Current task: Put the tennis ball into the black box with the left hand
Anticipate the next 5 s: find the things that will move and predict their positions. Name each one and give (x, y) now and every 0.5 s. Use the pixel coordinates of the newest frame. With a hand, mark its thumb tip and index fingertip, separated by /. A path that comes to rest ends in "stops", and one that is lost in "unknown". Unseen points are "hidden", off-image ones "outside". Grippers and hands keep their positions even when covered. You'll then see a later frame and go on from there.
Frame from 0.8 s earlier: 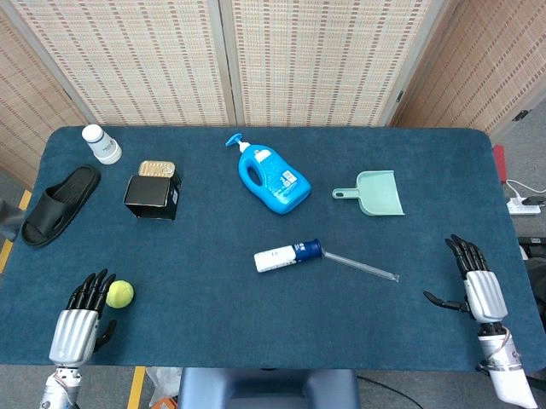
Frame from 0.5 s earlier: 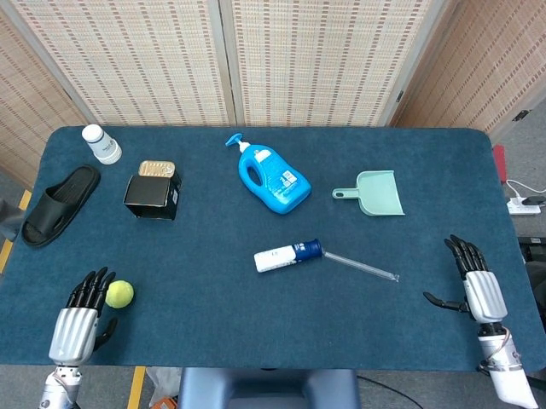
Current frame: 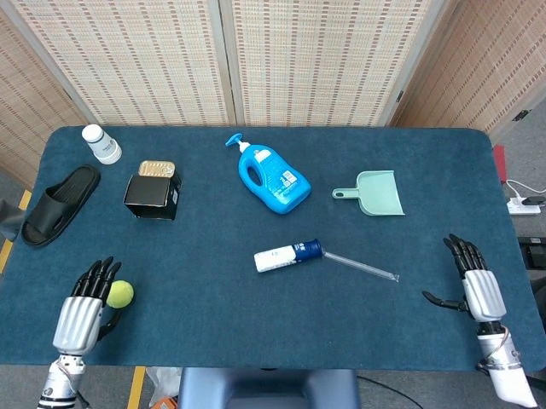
yellow tennis ball: (119, 294) (119, 294) (119, 294) (119, 294) (119, 294) (119, 292) (121, 285) (126, 268) (132, 254) (141, 242) (150, 226)
left robot hand: (120, 310)/(120, 262) (120, 307)/(118, 289) (130, 315)/(127, 313) (146, 326)/(144, 324) (143, 320)/(141, 318) (134, 314)/(132, 313) (135, 306)/(132, 304) (141, 292)/(138, 291) (141, 274)/(138, 273) (147, 259)/(144, 257) (164, 253)/(153, 244)

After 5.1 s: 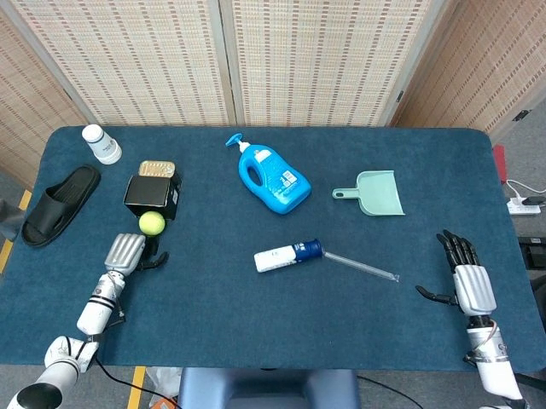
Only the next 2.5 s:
yellow tennis ball: (152, 223) (148, 203) hidden (149, 203) stops
left robot hand: (167, 253)/(154, 242) (165, 244)/(148, 217) (164, 243)/(150, 209) (151, 255)/(140, 220) (117, 290)/(107, 253) (88, 326)/(82, 292)
right robot hand: (415, 286)/(437, 234) (415, 286)/(435, 234) (417, 287)/(438, 234) (417, 289)/(438, 236) (420, 294)/(439, 240) (422, 300)/(443, 245)

